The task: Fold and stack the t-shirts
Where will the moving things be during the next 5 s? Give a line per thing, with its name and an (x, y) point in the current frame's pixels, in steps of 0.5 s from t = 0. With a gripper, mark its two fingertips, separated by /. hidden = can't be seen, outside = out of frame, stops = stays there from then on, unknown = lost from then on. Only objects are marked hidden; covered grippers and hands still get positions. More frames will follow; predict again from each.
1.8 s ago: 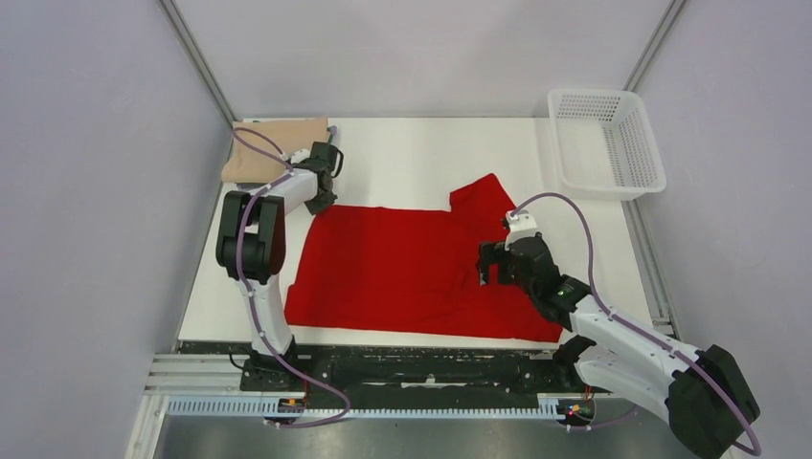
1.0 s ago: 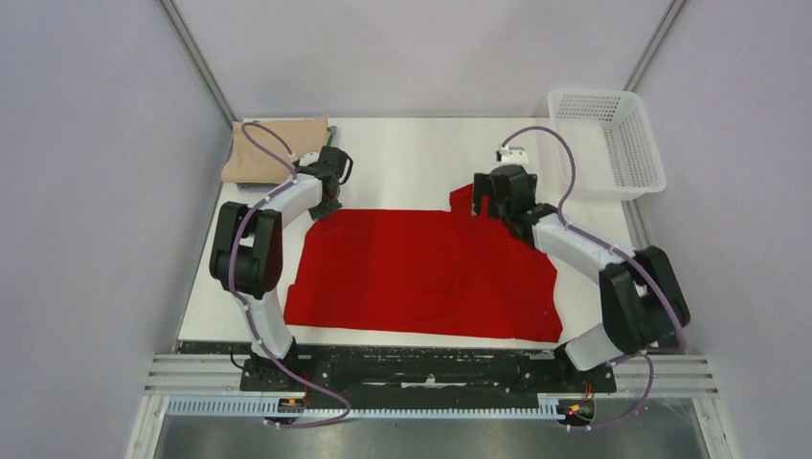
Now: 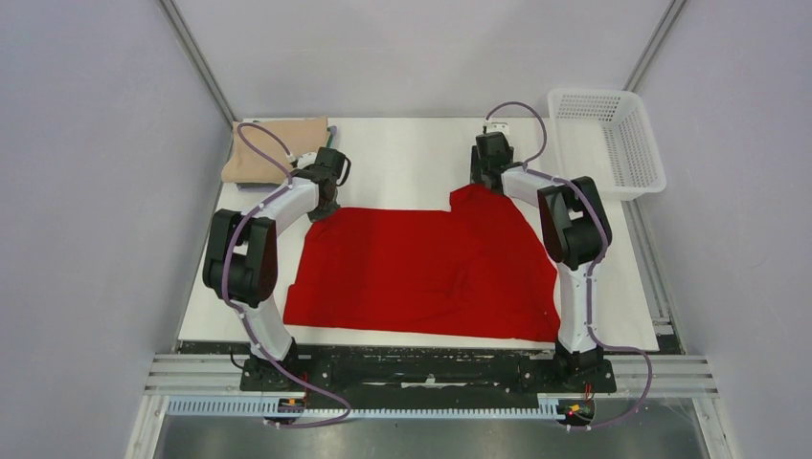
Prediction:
red t-shirt: (426, 269) (426, 270) (426, 273) (426, 286) (425, 290) (425, 292) (425, 292) (424, 287) (422, 269) (419, 248) (419, 232)
robot's left gripper: (320, 216)/(320, 216) (320, 217)/(320, 217) (320, 220)/(320, 220) (308, 240)/(308, 240) (305, 253)/(305, 253) (282, 269)/(312, 251) (323, 256)/(352, 238) (327, 277)/(355, 261) (334, 278)/(358, 261) (348, 287)/(372, 270) (387, 299)/(414, 287)
robot's right gripper: (481, 175)/(501, 175) (493, 184)/(494, 184) (511, 202)/(511, 202) (523, 229)/(523, 229) (521, 263)/(522, 263) (502, 319)/(535, 314) (487, 278)/(518, 273) (476, 290)/(504, 293) (481, 254)/(510, 261) (461, 196)/(488, 202) (431, 157)/(454, 158)

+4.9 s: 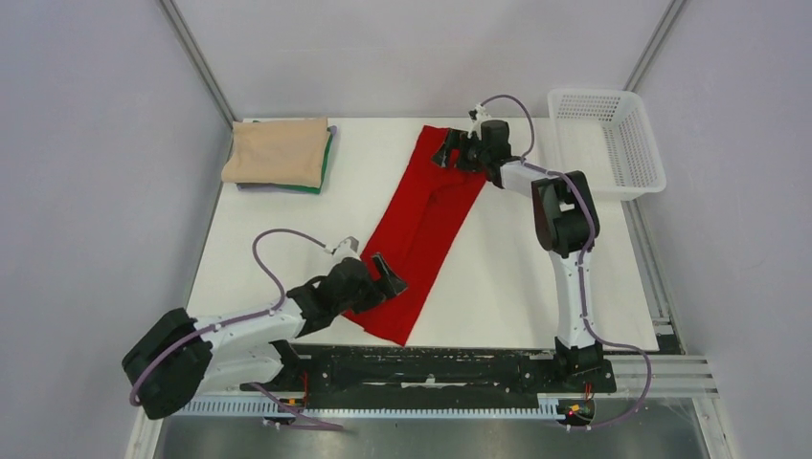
red t-shirt: (419, 233) (425, 226) (428, 223) (428, 223) (428, 223) (427, 223) (426, 226) (424, 236) (424, 222) (425, 207) (425, 200)
robot's left gripper: (380, 298)/(406, 285) (424, 303)/(454, 297) (393, 304)/(426, 302) (355, 315)/(386, 310) (379, 317)/(385, 316) (383, 317)/(383, 317) (383, 320)/(383, 320) (382, 336)/(382, 336) (392, 306)/(392, 306) (396, 244)/(396, 244) (395, 216)/(395, 216)
robot's right gripper: (435, 160)/(459, 162) (412, 148)/(435, 147) (435, 146)/(463, 142) (477, 246)/(507, 243) (480, 282)/(509, 276) (457, 330)/(478, 315) (459, 327)/(460, 326) (459, 340)/(459, 340) (455, 310)/(455, 310) (460, 254)/(460, 254) (459, 221)/(459, 221)

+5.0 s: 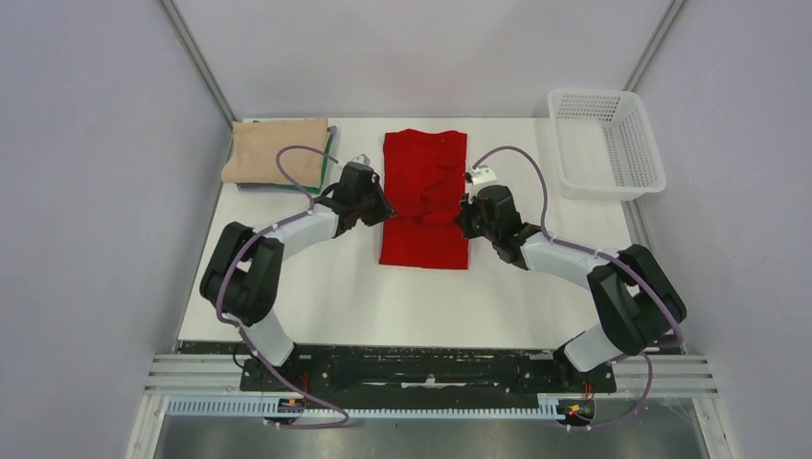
red t-shirt: (425, 199) (425, 197) (425, 197) (425, 197) (425, 197) (425, 197) (424, 220) (421, 252) (424, 232) (423, 225) (423, 222)
robot's left gripper: (396, 213)/(396, 213) (383, 196)/(409, 183) (366, 225)/(392, 211) (374, 258)/(392, 248) (387, 257)/(389, 257) (391, 254)/(391, 254) (383, 284)/(383, 284) (375, 314)/(375, 314) (377, 267)/(377, 267) (378, 211)/(378, 211) (384, 188)/(384, 188)
robot's right gripper: (458, 218)/(459, 218) (448, 196)/(466, 195) (453, 224)/(480, 220) (459, 264)/(486, 255) (456, 271)/(481, 260) (459, 262)/(462, 260) (457, 288)/(458, 288) (452, 321)/(452, 321) (463, 260)/(463, 260) (471, 221)/(472, 221) (472, 202)/(472, 202)

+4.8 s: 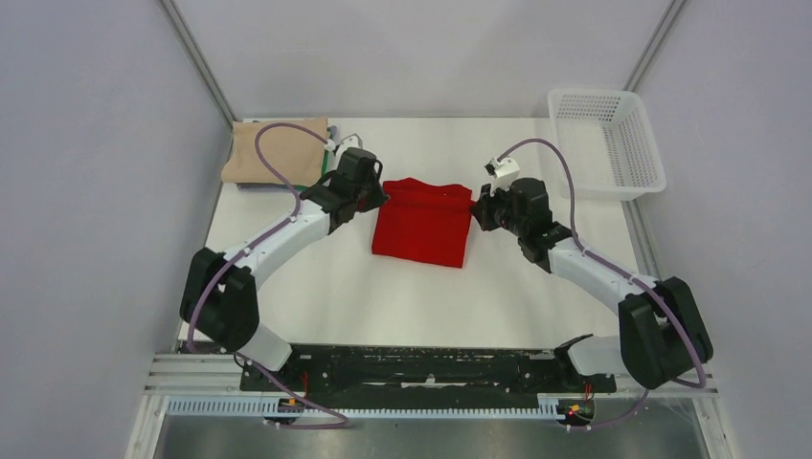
red t-shirt: (422, 223) (423, 219) (424, 217) (423, 218) (422, 255) (424, 280) (426, 285) (429, 285) (413, 266) (379, 222) (327, 170)
robot's left gripper: (383, 194)/(383, 194) (388, 183)/(390, 183) (380, 178)/(408, 167) (407, 183)/(433, 174) (398, 224)/(424, 216) (383, 252)/(414, 248) (357, 284)/(389, 277) (374, 279)/(399, 273) (397, 264)/(397, 264) (358, 199)/(358, 199) (316, 144)/(316, 144)
robot's right gripper: (473, 207)/(473, 207) (470, 198)/(470, 198) (459, 186)/(488, 180) (433, 197)/(454, 191) (423, 240)/(444, 230) (436, 250)/(462, 237) (482, 256)/(515, 253) (491, 265)/(526, 263) (500, 264)/(536, 263) (507, 265)/(545, 265) (514, 264)/(552, 265)

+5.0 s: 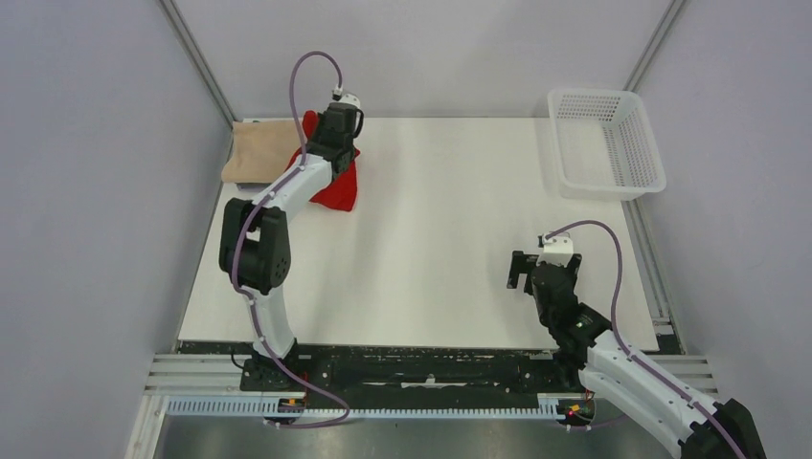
red t-shirt: (322, 165) (319, 154) (313, 139) (301, 138) (291, 142) (287, 143) (286, 143) stops
robot's left gripper: (313, 141)/(313, 141) (305, 122)/(305, 122) (299, 103)/(299, 103) (282, 104)/(282, 104) (262, 119)/(262, 119) (232, 122)/(265, 121) (250, 116)/(283, 110) (257, 109)/(287, 102) (254, 129)/(281, 120) (247, 130)/(275, 118) (253, 122)/(285, 109)

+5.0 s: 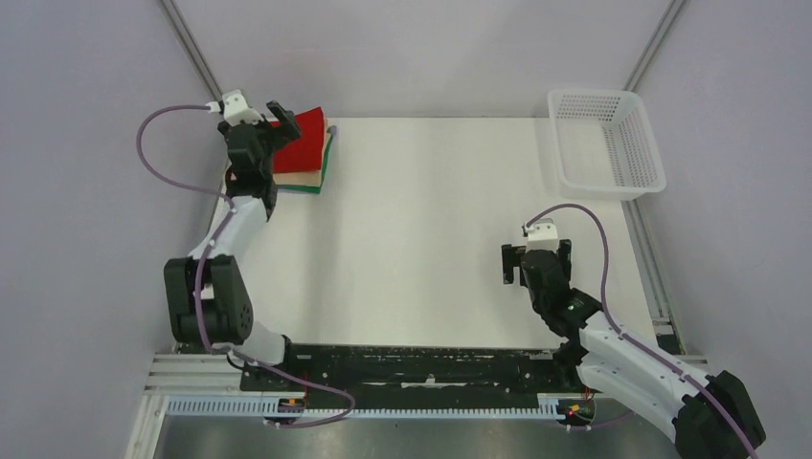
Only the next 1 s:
robot's left gripper: (260, 124)/(292, 111) (323, 232)/(353, 224) (317, 256)/(347, 246)

